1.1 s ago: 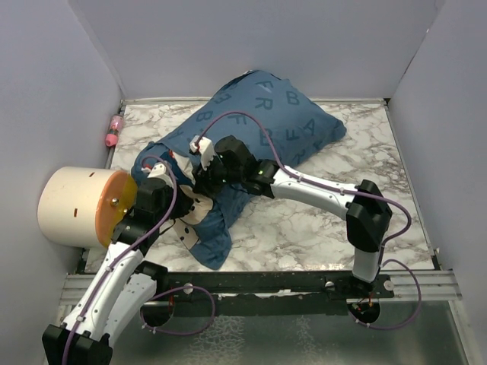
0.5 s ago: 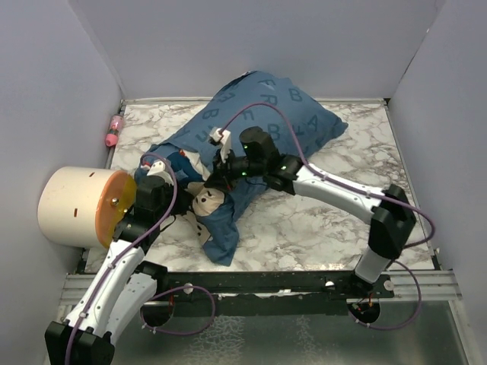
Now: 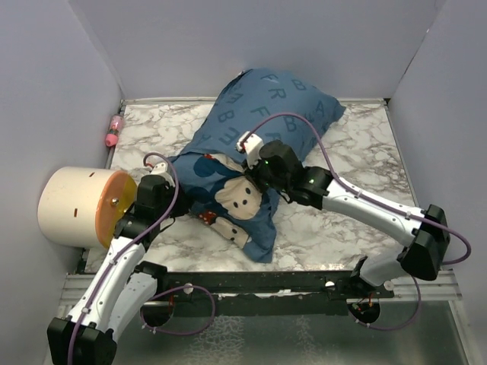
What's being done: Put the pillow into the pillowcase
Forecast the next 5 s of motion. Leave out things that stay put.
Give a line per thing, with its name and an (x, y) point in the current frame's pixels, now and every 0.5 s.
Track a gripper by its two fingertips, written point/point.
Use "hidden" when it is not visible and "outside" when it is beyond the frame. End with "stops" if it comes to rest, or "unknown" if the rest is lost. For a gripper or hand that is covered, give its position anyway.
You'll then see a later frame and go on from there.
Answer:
blue cartoon-print pillowcase: (251, 152) (259, 155) (259, 155) (263, 154) (271, 157) (269, 157) (262, 144) (253, 121) (253, 142) (268, 233) (266, 239)
white pillow: (266, 126) (269, 124) (269, 124) (272, 125) (283, 132) (283, 132) hidden hidden hidden hidden hidden
robot's left gripper: (190, 200)/(193, 199) (205, 181)/(209, 181) (237, 185)/(239, 185) (235, 187)/(237, 187) (208, 182)/(221, 184) (203, 146)/(219, 149) (185, 151)/(199, 151) (158, 144)/(175, 144) (138, 142)/(156, 140) (179, 156)/(193, 154) (194, 160)/(205, 160)
robot's right gripper: (248, 174)/(250, 172) (251, 170)/(264, 153) (254, 175)/(267, 160) (239, 190)/(240, 189) (246, 229)/(254, 205) (243, 221)/(253, 199) (242, 226)/(259, 203) (250, 189)/(251, 188) (307, 24)/(310, 23) (373, 86)/(382, 87) (270, 167)/(274, 145)

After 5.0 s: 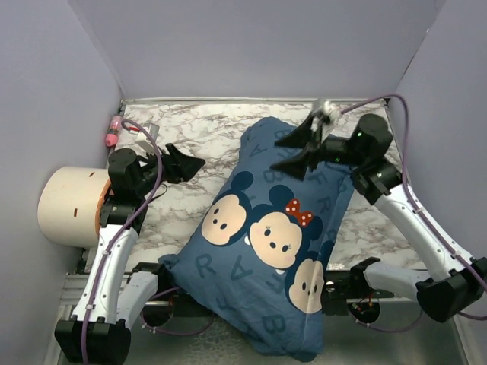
blue cartoon-print pillowcase: (266, 240) (299, 188) (332, 136) (335, 129) (331, 133) stops
robot's left gripper: (194, 160)/(204, 160) (177, 150)/(191, 150) (177, 154)/(191, 154) (184, 138)/(200, 138) (172, 95)/(194, 98) (181, 105)/(202, 106) (175, 112)/(199, 114) (175, 113)/(199, 116) (172, 88)/(198, 93) (174, 89)/(199, 94) (176, 90)/(201, 95)
robot's right gripper: (272, 164)/(276, 143) (232, 284)/(228, 276) (274, 139)/(277, 137) (279, 124)/(305, 106) (301, 87)/(332, 85) (303, 95)/(335, 91) (297, 100)/(330, 94) (291, 99)/(323, 94) (290, 78)/(323, 76) stops

